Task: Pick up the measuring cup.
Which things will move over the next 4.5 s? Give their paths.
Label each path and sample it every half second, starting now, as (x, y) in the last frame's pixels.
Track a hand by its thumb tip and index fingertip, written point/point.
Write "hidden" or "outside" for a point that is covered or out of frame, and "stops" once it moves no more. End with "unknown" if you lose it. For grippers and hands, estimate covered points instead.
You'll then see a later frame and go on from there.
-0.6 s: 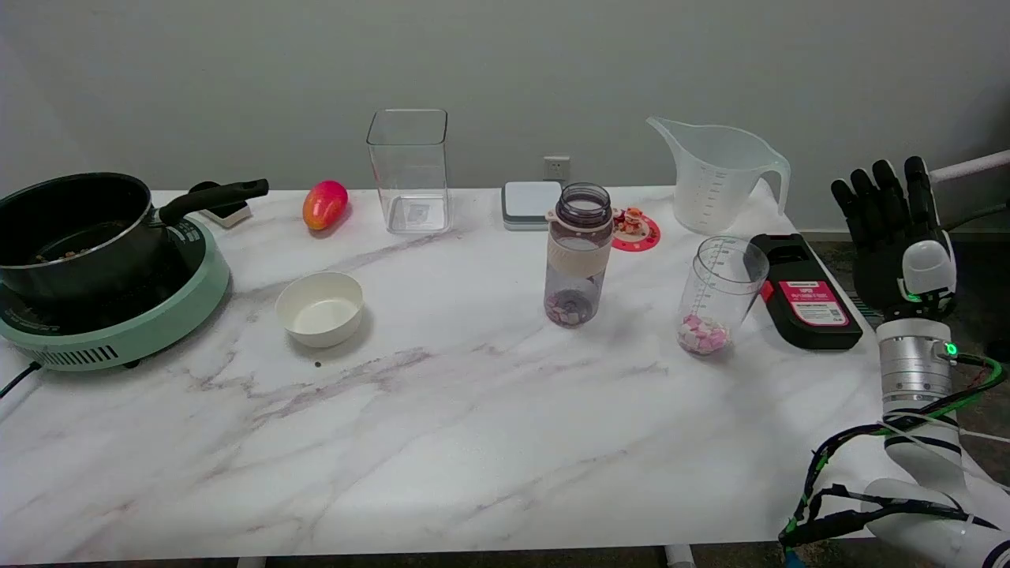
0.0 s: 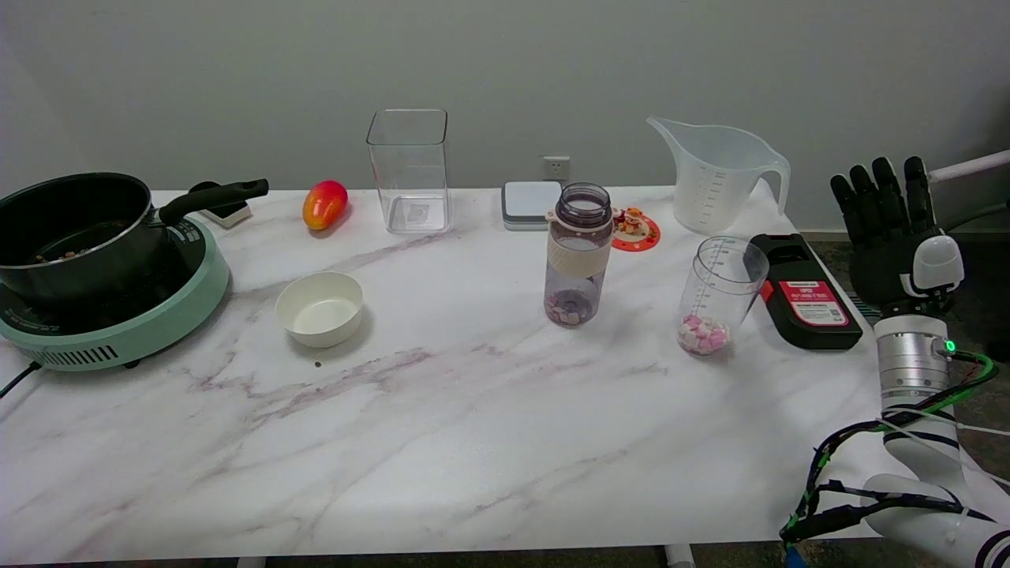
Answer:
black and white robot hand: (939, 248)/(914, 159) (903, 239)/(870, 160) (867, 230)/(827, 160) (832, 235)/(787, 165) (800, 298)/(759, 188) (772, 338)/(737, 205) (742, 334)/(729, 212) (716, 318)/(722, 226) (700, 298)/(715, 240) (698, 290)/(716, 237)

